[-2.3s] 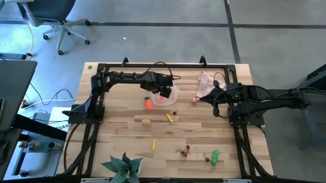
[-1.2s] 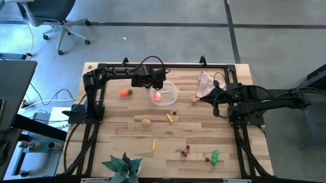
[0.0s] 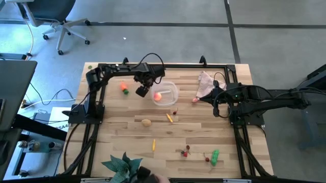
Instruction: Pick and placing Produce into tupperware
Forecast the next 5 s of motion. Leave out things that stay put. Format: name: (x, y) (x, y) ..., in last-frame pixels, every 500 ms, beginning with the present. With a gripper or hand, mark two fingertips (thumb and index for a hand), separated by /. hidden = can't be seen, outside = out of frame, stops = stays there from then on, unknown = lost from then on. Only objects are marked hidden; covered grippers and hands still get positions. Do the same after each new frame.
human hand: (157, 181)/(155, 175) (155, 181)/(155, 174) (153, 179)/(154, 173) (151, 177)/(153, 172) (150, 177)/(153, 172) (150, 177)/(153, 173) (150, 177)/(153, 173) (149, 178)/(152, 174) (149, 178)/(152, 175) (151, 180)/(154, 176) outside

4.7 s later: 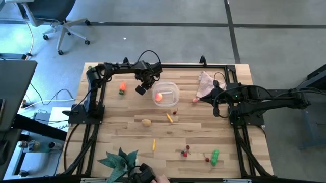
robot's left gripper: (149, 88)/(151, 86) (151, 85)/(152, 83) (161, 88)/(162, 86) (162, 91)/(164, 89) (161, 93)/(162, 91) (160, 93)/(163, 90) (161, 92)/(164, 89) (152, 85)/(157, 85) (134, 87)/(139, 87) (123, 95)/(127, 93) (120, 92)/(126, 91)

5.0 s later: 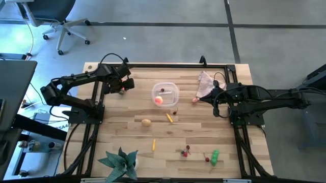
orange toy carrot: (123, 87) (123, 87) (123, 87) (123, 87) (123, 87) (123, 87) (123, 87) (123, 87) (123, 87) (122, 87) (131, 83)
robot's left gripper: (120, 92)/(126, 91) (116, 90)/(127, 89) (117, 95)/(125, 95) (117, 90)/(125, 89) (118, 89)/(127, 89) (120, 89)/(126, 89) (120, 89)/(126, 89) (120, 90)/(125, 89) (121, 90)/(125, 89) (120, 89)/(125, 89) (128, 84)/(133, 84)

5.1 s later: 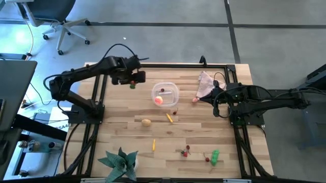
orange toy carrot: (133, 82) (154, 85) (164, 89) (166, 93) (168, 94) (168, 95) (168, 95) (168, 95) hidden (168, 95) (168, 95)
robot's left gripper: (132, 83)/(137, 82) (154, 84)/(159, 84) (163, 91)/(168, 92) (164, 94)/(169, 95) (165, 95)/(170, 96) (164, 94)/(170, 95) (164, 91)/(170, 93) (161, 99)/(168, 96) (160, 107)/(167, 103) (145, 113)/(151, 109) (147, 124)/(150, 118)

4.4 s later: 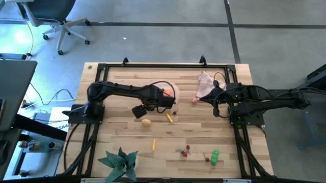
robot's left gripper: (145, 110)/(152, 107) (147, 124)/(151, 118) (147, 125)/(149, 118) (146, 128)/(149, 117) (145, 129)/(148, 117) (145, 129)/(147, 117) (145, 127)/(147, 119) stops

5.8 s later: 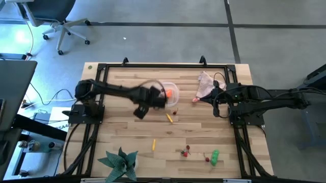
robot's left gripper: (147, 106)/(151, 101) (155, 89)/(160, 85) (159, 91)/(164, 88) (159, 92)/(163, 89) (158, 93)/(164, 90) (158, 93)/(165, 89) (159, 97)/(167, 93) (148, 121)/(157, 117) (142, 131)/(151, 131) (147, 138)/(156, 140) (148, 142)/(157, 143)

